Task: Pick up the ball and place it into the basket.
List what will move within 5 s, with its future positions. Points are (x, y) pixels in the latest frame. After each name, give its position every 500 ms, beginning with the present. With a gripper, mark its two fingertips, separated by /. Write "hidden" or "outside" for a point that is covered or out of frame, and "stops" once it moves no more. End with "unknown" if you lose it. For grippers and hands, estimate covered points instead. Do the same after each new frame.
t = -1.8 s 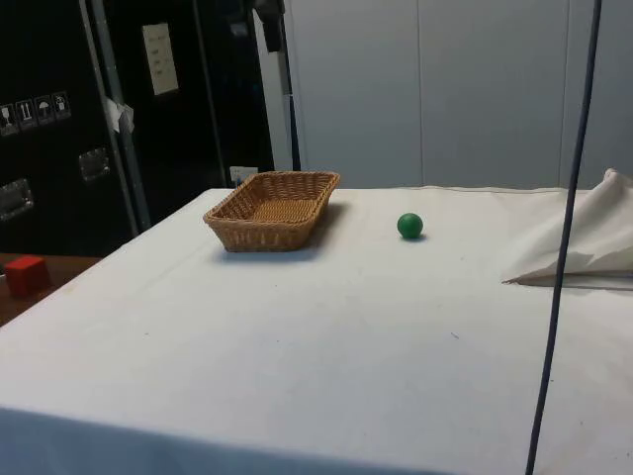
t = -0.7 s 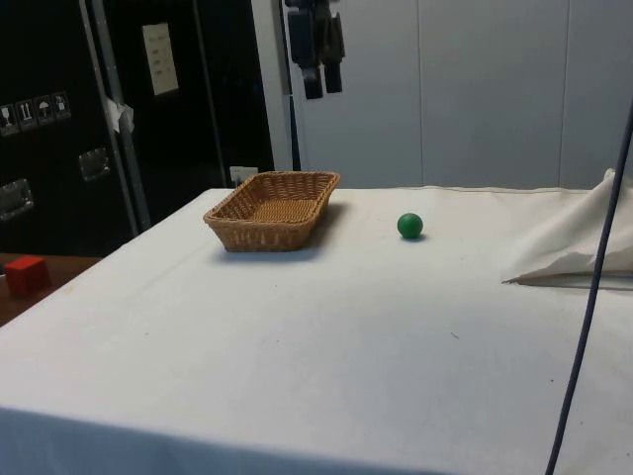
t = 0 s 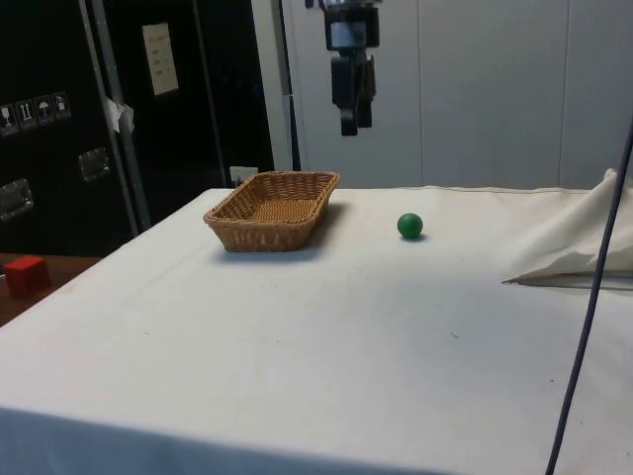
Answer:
black robot gripper: (349, 134)/(364, 125) (371, 157)/(384, 146) (385, 180)/(396, 165) (397, 204)/(407, 184) (401, 220)/(411, 198) (404, 226)/(413, 202) (406, 231)/(415, 205) (408, 236)/(416, 208) (405, 236)/(414, 210) (407, 237)/(413, 218) (406, 235)/(411, 221)

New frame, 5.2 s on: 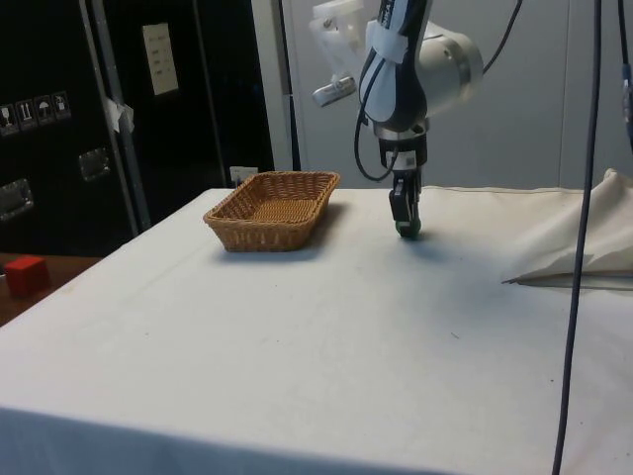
green ball: (408, 225) (398, 204) (372, 183) (342, 172) (313, 160) (284, 155) (258, 178) (258, 207) (257, 216) stops
black robot gripper: (405, 234)/(410, 221) (395, 212)/(400, 201) (368, 188)/(375, 180) (339, 175)/(346, 169) (309, 163)/(316, 157) (280, 157)/(288, 152) (253, 180)/(262, 175) (253, 212)/(262, 204) (252, 222)/(264, 210) (249, 214)/(262, 202) (244, 196)/(258, 184)

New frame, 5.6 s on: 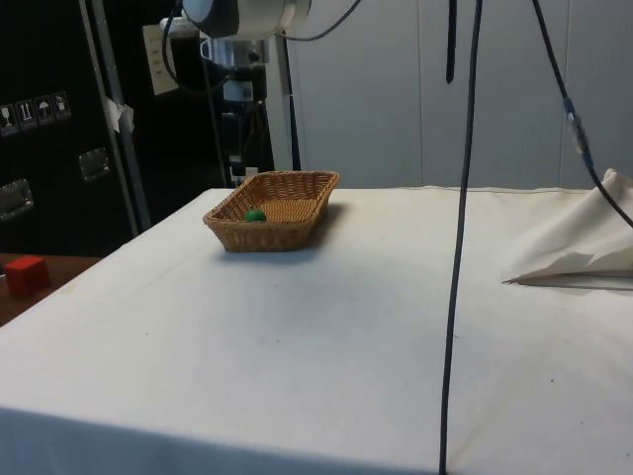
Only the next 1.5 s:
black robot gripper: (238, 173)/(254, 162) (229, 148)/(249, 139) (236, 146)/(258, 141) (245, 154)/(267, 150)

